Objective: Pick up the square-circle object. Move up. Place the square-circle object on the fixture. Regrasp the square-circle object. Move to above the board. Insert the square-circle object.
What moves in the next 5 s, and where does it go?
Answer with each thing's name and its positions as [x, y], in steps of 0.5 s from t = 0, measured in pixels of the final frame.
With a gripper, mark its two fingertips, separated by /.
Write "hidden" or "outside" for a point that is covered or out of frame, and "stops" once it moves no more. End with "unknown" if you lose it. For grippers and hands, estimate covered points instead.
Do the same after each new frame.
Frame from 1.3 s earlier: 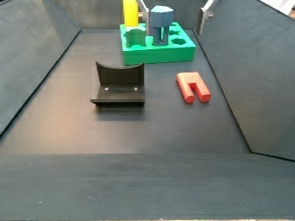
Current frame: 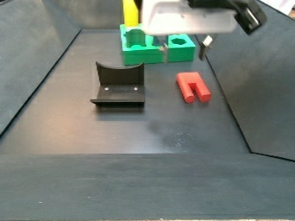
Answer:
red square-circle peg: [193, 85] [193, 85] [193, 85] [193, 85] [193, 85] [195, 85] [197, 84] [198, 83] [200, 74] [204, 58] [208, 38]
gripper: [168, 62]/[198, 60] [175, 74]/[203, 72] [177, 84]/[204, 82] [176, 82]/[203, 80] [177, 84]/[204, 83] [184, 83]/[197, 83] [186, 82]/[199, 82] [186, 82]/[199, 81] [187, 72]/[200, 72] [189, 58]/[203, 58] [193, 39]/[207, 39]

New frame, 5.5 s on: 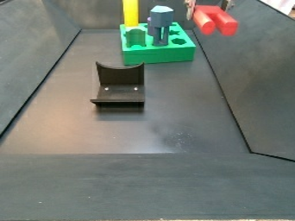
red square-circle peg: [212, 18] [194, 25] [176, 30] [158, 29] [143, 26] [129, 26] [122, 33] [121, 58] [120, 77] stops
gripper: [196, 20]/[212, 21] [180, 26]/[196, 27] [163, 30]/[179, 31] [146, 30]/[163, 31] [133, 23]/[150, 24] [120, 20]/[138, 22] [109, 20]/[127, 20] [112, 48]/[128, 47] [112, 70]/[127, 69] [112, 70]/[127, 69] [100, 58]/[134, 58]

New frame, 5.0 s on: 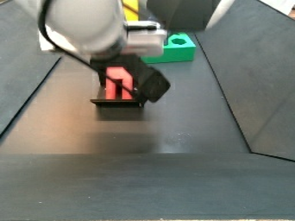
gripper: [100, 58]/[134, 58] [96, 33]/[133, 33] [95, 6]/[134, 4] [96, 8]/[134, 4] [97, 10]/[135, 5] [96, 10]/[136, 5] [96, 8]/[137, 5] [96, 6]/[137, 4] [100, 25]/[139, 22] [104, 53]/[140, 49] [106, 73]/[139, 70]

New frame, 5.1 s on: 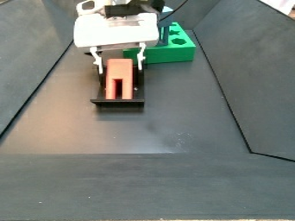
red square-circle peg: [119, 78] [120, 70] [117, 47] [112, 19] [110, 2] hidden hidden hidden hidden hidden [169, 0]
gripper: [105, 75]/[138, 72] [113, 70]/[128, 68] [108, 47]/[125, 45] [103, 19]/[122, 17] outside outside outside outside outside outside outside

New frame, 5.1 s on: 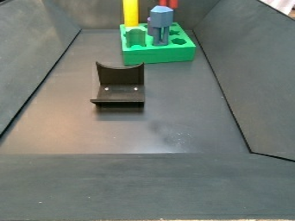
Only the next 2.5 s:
red square-circle peg: [169, 0] [169, 1] [170, 11] [170, 12] [169, 15] [168, 20]
gripper: outside outside [165, 7]/[174, 5] [164, 8]/[173, 7] [163, 14]/[172, 13] [163, 20]/[172, 19]

